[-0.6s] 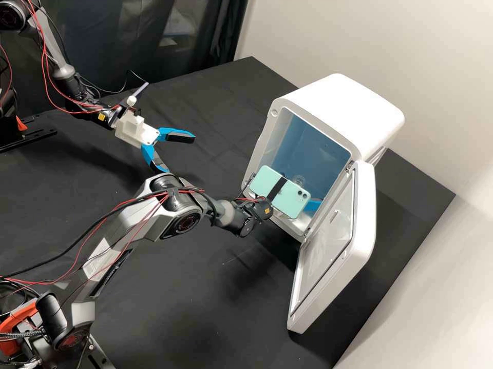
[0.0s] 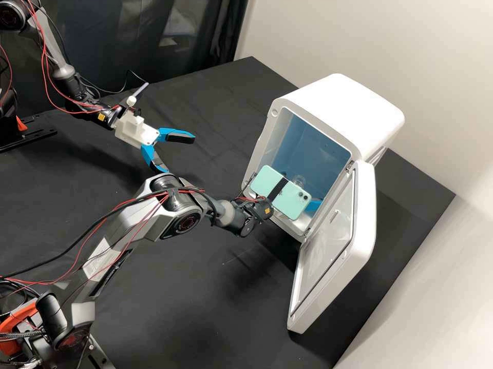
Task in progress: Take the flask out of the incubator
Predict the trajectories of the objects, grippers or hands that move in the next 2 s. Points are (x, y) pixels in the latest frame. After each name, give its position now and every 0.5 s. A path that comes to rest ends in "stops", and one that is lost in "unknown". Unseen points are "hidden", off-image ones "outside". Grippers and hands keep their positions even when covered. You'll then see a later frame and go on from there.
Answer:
robot's right gripper: (303, 201) (301, 204) (301, 208) (300, 209) (304, 214)

